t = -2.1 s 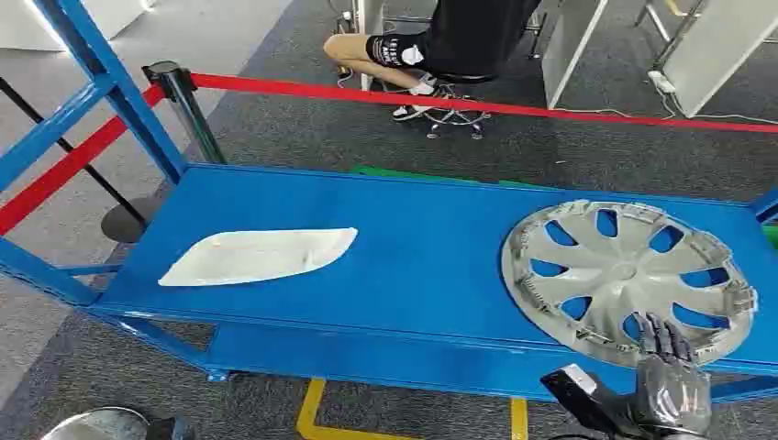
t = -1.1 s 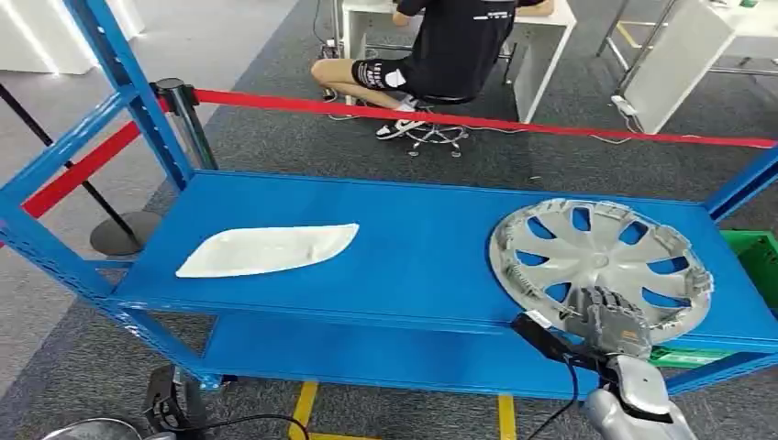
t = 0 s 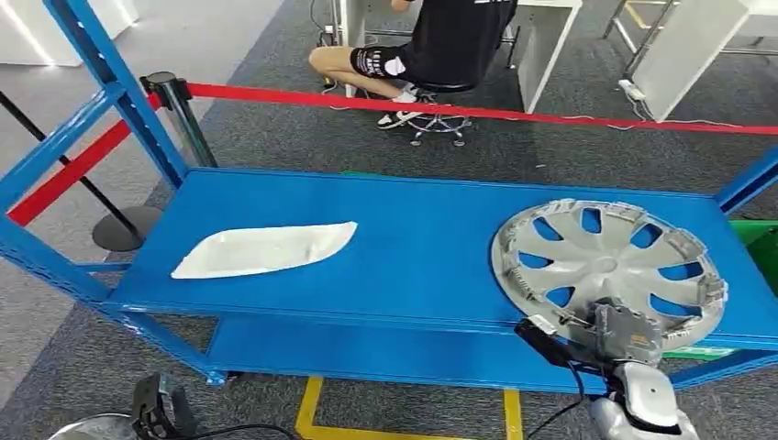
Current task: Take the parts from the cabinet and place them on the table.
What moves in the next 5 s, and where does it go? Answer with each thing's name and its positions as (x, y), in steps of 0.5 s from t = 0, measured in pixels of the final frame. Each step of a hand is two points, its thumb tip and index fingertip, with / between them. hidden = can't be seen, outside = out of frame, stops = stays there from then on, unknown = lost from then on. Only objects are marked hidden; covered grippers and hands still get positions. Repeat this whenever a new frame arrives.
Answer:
gray wheel cover: (609, 273) (604, 272) (572, 263) (560, 261) (555, 261) (553, 260) (562, 255) (526, 249) (492, 255) stops
right robot hand: (582, 328)/(592, 304) (575, 327)/(583, 303) (554, 321)/(564, 289) (546, 318)/(550, 289) (543, 317)/(540, 292) (541, 319)/(542, 292) (542, 323)/(556, 295) (525, 328)/(563, 300) (503, 329)/(553, 301) stops
left robot hand: outside outside outside outside outside outside (186, 399)/(151, 391) (225, 393)/(158, 382) (237, 396)/(170, 374) (241, 393)/(175, 370) (246, 390)/(180, 367)

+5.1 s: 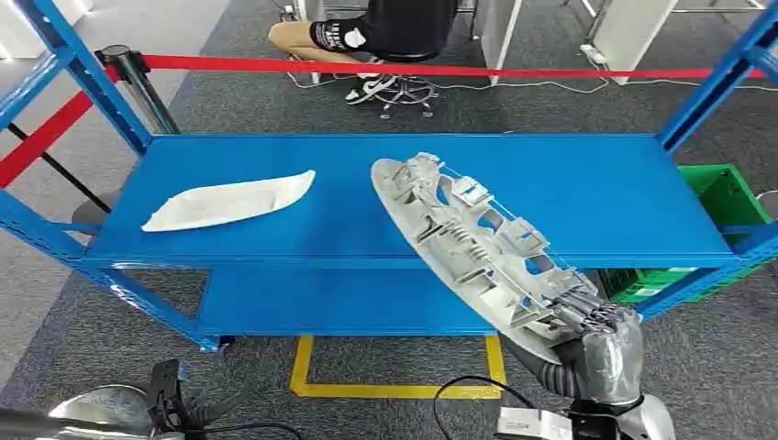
gray wheel cover: (486, 255) (484, 249) (501, 255) (513, 259) (522, 261) (525, 261) (529, 261) (523, 259) (518, 256) (511, 261) (520, 275)
right robot hand: (502, 334)/(550, 303) (502, 327)/(560, 300) (518, 333)/(579, 310) (529, 336)/(592, 314) (538, 336)/(601, 315) (544, 330)/(606, 312) (550, 325)/(611, 309) (542, 321)/(603, 306) (535, 317)/(594, 303) (531, 318)/(586, 304) (540, 332)/(593, 317)
left robot hand: (247, 389)/(181, 366) (246, 389)/(186, 363) (235, 402)/(174, 370) (246, 395)/(190, 362) (250, 386)/(197, 351) (243, 373)/(192, 336) (236, 360)/(187, 321) (234, 347)/(184, 309) (231, 334)/(181, 298) (230, 329)/(179, 297) (234, 342)/(184, 314)

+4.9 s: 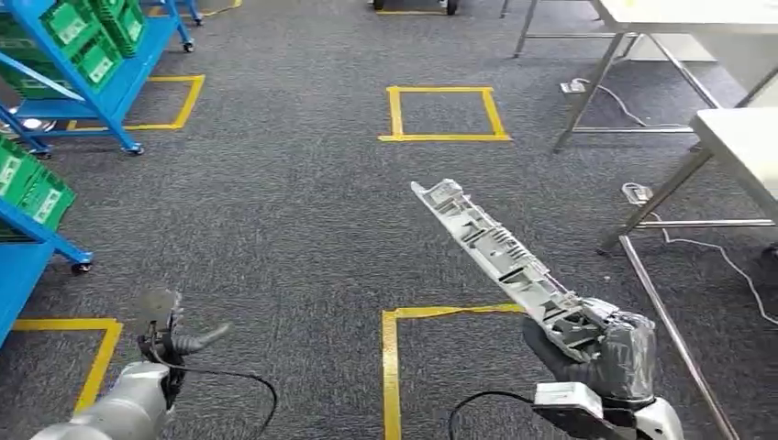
gray wheel cover: (504, 267) (581, 304) (590, 310) (590, 304) (569, 306) (506, 304) (444, 302) (461, 299) (546, 293) (556, 297) (552, 300)
right robot hand: (528, 321)/(580, 306) (588, 374)/(647, 359) (592, 376)/(656, 363) (594, 363)/(656, 357) (575, 376)/(638, 360) (567, 395)/(624, 358) (558, 415)/(609, 356) (578, 424)/(633, 361) (585, 404)/(656, 371) (576, 399)/(644, 372) (571, 397)/(636, 370)
left robot hand: (229, 326)/(177, 298) (255, 406)/(210, 378) (249, 402)/(202, 373) (261, 402)/(216, 373) (253, 405)/(205, 376) (258, 403)/(213, 373) (264, 400)/(220, 370) (272, 401)/(230, 370) (267, 402)/(225, 370) (259, 403)/(215, 373) (258, 407)/(214, 377)

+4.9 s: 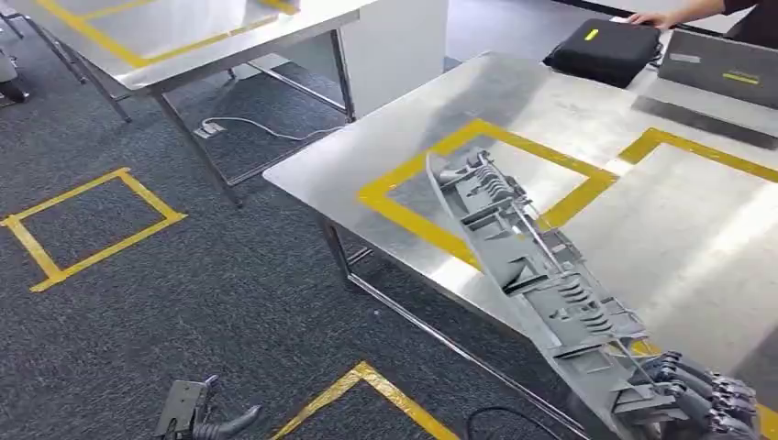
gray wheel cover: (553, 300) (550, 298) (553, 300) (547, 298) (553, 298) (553, 295) (681, 295) (724, 299) (773, 304) (748, 286) (735, 282)
right robot hand: (571, 397)/(637, 371) (569, 395)/(633, 367) (573, 400)/(639, 371) (568, 397)/(633, 367) (574, 396)/(637, 368) (581, 394)/(641, 362) (682, 374)/(704, 348) (728, 372)/(752, 349) outside (737, 354)/(771, 325) (722, 343)/(746, 312)
left robot hand: (259, 407)/(215, 377) (255, 407)/(210, 378) (254, 407)/(210, 378) (258, 410)/(213, 380) (252, 410)/(207, 382) (253, 410)/(208, 380) (259, 408)/(218, 380) (257, 406)/(216, 377) (261, 404)/(222, 373) (280, 399)/(239, 365) (280, 399)/(241, 365)

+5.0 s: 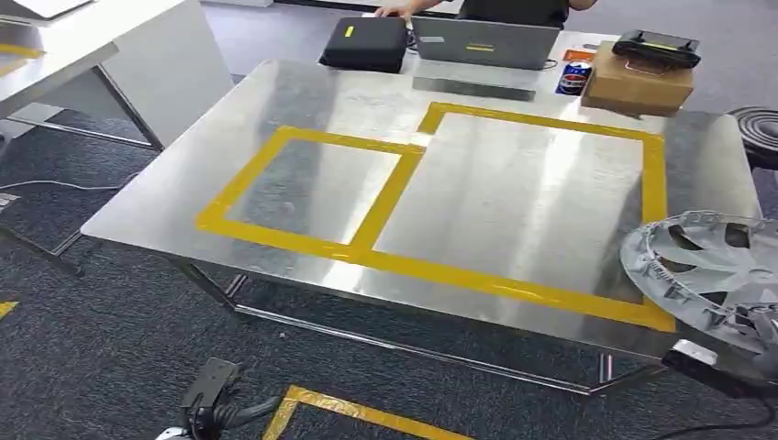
gray wheel cover: (735, 282) (620, 264) (536, 269) (497, 280) (547, 282) (657, 280) (692, 277) (616, 273) (587, 274) stops
right robot hand: (722, 343)/(746, 312) (587, 323)/(577, 298) (526, 339)/(514, 312) (506, 351)/(491, 325) (565, 352)/(556, 326) (663, 349)/(661, 323) (700, 340)/(703, 314) (628, 341)/(621, 315) (604, 344)/(593, 316) (609, 349)/(593, 314) (610, 351)/(591, 302)
left robot hand: (280, 399)/(241, 365) (292, 397)/(254, 362) (293, 397)/(255, 361) (294, 397)/(258, 361) (289, 400)/(254, 364) (281, 400)/(246, 365) (282, 402)/(246, 367) (286, 400)/(249, 365) (288, 400)/(250, 365) (285, 398)/(250, 365) (270, 385)/(245, 365)

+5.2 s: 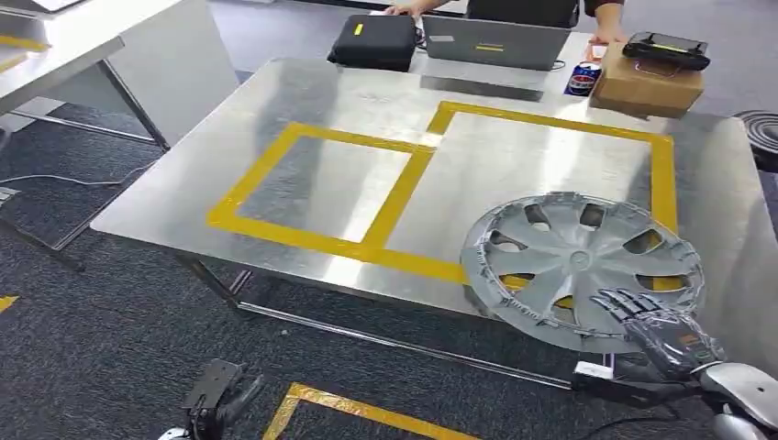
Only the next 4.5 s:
gray wheel cover: (582, 271) (575, 266) (568, 261) (560, 256) (558, 224) (550, 192) (587, 173) (651, 164) (729, 176) (772, 188)
right robot hand: (610, 351)/(591, 297) (586, 369)/(586, 302) (562, 387)/(580, 308) (539, 405)/(575, 314) (550, 402)/(563, 313) (505, 383)/(505, 300) (467, 365)/(458, 286) (450, 357)/(441, 281) (442, 355)/(433, 280) (441, 353)/(431, 279)
left robot hand: (261, 378)/(242, 366) (251, 397)/(233, 378) (241, 416)/(223, 390) (231, 435)/(214, 402) (234, 436)/(216, 403) (221, 402)/(208, 366) (207, 377)/(197, 341) (196, 377)/(185, 342) (189, 380)/(179, 344) (190, 382)/(180, 344)

